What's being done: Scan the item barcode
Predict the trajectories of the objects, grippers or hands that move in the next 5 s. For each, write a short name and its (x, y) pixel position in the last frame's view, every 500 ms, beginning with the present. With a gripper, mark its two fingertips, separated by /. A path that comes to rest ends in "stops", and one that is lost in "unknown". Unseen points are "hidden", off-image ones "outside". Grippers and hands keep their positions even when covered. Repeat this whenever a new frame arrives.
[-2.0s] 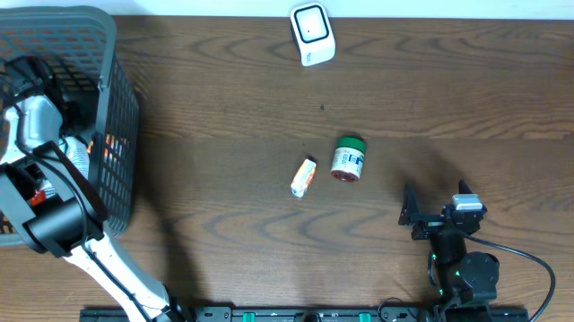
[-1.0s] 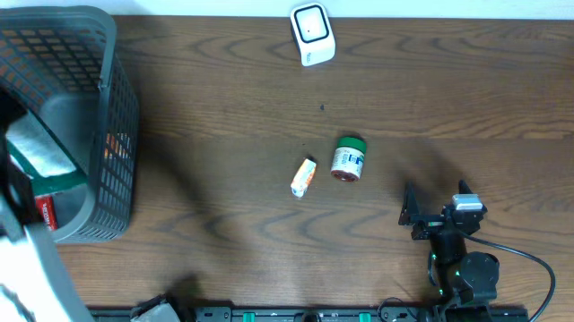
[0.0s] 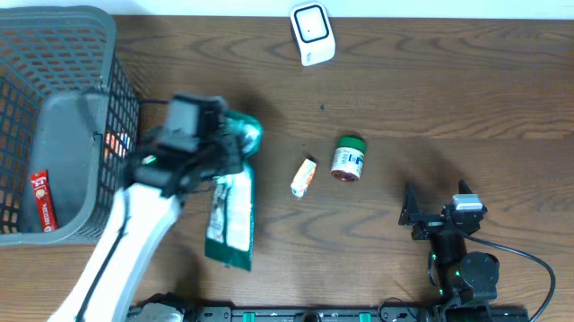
green and white flat packet: (233, 190) (250, 195) stops
red stick sachet: (43, 200) (43, 200) (43, 200) (43, 200) (43, 200) hidden hidden hidden hidden (48, 199) (67, 187)
robot's left gripper: (231, 152)/(241, 150) (247, 155)/(279, 152) (207, 103)/(248, 101) (24, 114)/(66, 87) (35, 184)/(66, 156) (50, 209)/(78, 182) (45, 216)/(71, 189) (63, 194)/(77, 179) (58, 192)/(80, 169) (41, 212)/(65, 188) (62, 175)/(78, 154)

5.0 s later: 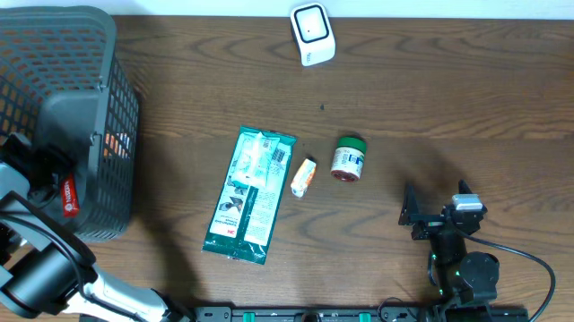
red stick sachet: (67, 187) (75, 188) (76, 187) (81, 182) (87, 179) (88, 181) (88, 181) (88, 185) (86, 192) (86, 194) (84, 197)
small orange and white pack: (117, 145) (117, 145) (117, 145) (118, 147) (118, 152) (117, 156) (117, 156) (114, 164) (112, 170) (109, 170) (105, 174)
robot's left gripper: (62, 175)/(78, 154) (87, 142)/(108, 122) (85, 145)/(113, 125) (90, 134)/(117, 114) (91, 147)/(118, 130) (69, 154)/(100, 134) (82, 146)/(111, 121) (85, 166)/(118, 144) (68, 178)/(105, 155) (83, 173)/(118, 146) (84, 182)/(119, 156)

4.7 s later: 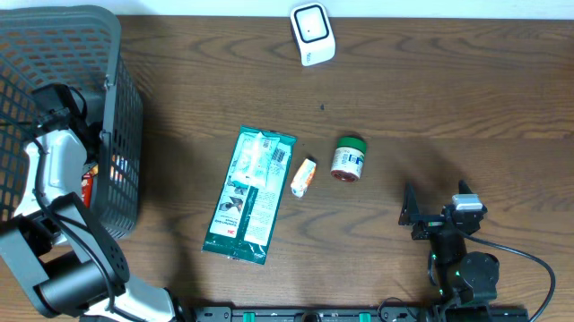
red stick sachet: (86, 194) (83, 199) (80, 200) (72, 205) (72, 204) (59, 180) (92, 151) (228, 159) (258, 167) (262, 174) (265, 181)
small orange and white pack: (109, 169) (103, 178) (95, 187) (88, 192) (86, 193) (57, 157) (74, 121) (227, 165) (269, 179) (285, 186) (300, 193)
small orange and white pack: (304, 177) (304, 177) (304, 177) (304, 177) (304, 177) (304, 177) (304, 177) (304, 177) (309, 178) (316, 180) (322, 182)
robot's left gripper: (85, 170)/(118, 142) (78, 187)/(115, 163) (66, 192)/(106, 171) (63, 205)/(96, 176) (78, 192)/(93, 179) (59, 168)/(71, 157) (117, 125)/(133, 119) (250, 170)/(263, 171) (252, 173)/(287, 175) (193, 173)/(236, 171) (142, 181)/(190, 175)

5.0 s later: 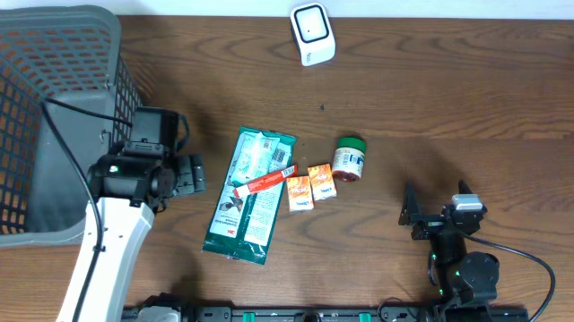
robot's left gripper: (142, 181)/(190, 175) (152, 174)/(197, 164) (185, 163)/(225, 154) stops
robot's right gripper: (409, 183)/(457, 181) (409, 183)/(457, 181) (409, 183)/(457, 181) (409, 183)/(456, 181) (408, 184)/(455, 181) (420, 175)/(470, 174) (430, 138)/(487, 141) (358, 130)/(359, 130) (254, 173)/(268, 180) (236, 176)/(255, 188) (232, 185)/(250, 195)

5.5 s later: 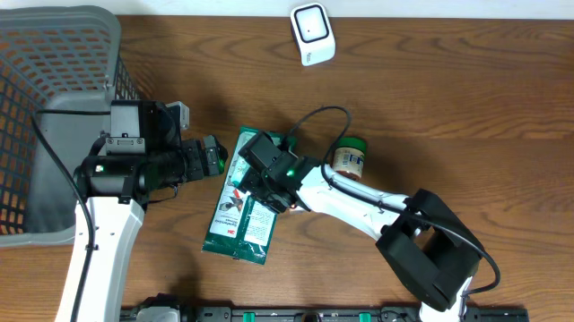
red stick sachet: (265, 181) (265, 181) (266, 183) (266, 187) (266, 190) (267, 192) (267, 193) (261, 192) stops
robot's right gripper: (244, 186)/(263, 200) (241, 181)/(258, 195) (240, 185)/(257, 197) (249, 190)/(258, 195) (260, 202)/(260, 202) (265, 197)/(265, 197) (264, 199)/(272, 193) (263, 196)/(282, 183) (282, 182)/(293, 174) (275, 204)/(280, 198) (282, 194)/(287, 188)

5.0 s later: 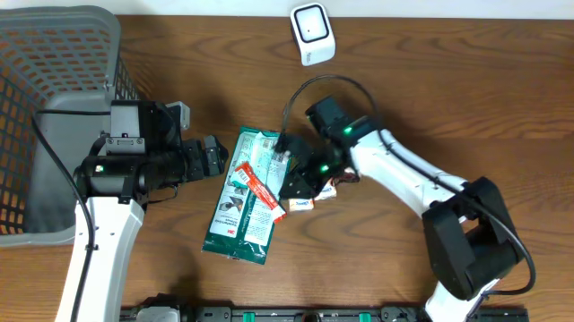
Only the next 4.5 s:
red stick sachet: (261, 192) (261, 192) (261, 192) (261, 192) (261, 192) (261, 192) (261, 192) (263, 194) (260, 191) (266, 159)
robot's left gripper: (188, 163)/(227, 155) (204, 186)/(221, 179) (215, 184)/(232, 178) (217, 180)/(234, 174) (227, 180)/(244, 176) (234, 180)/(250, 177) (235, 183)/(251, 179) (238, 183)/(254, 180) (233, 177)/(248, 173) (195, 169)/(212, 161)
robot's right gripper: (282, 194)/(287, 188) (303, 174)/(313, 166) (282, 191)/(288, 182) (266, 202)/(273, 192) (271, 198)/(279, 188) (268, 202)/(274, 194) (267, 204)/(272, 198) (267, 203)/(271, 198) (265, 203)/(265, 203) (277, 173)/(277, 173)

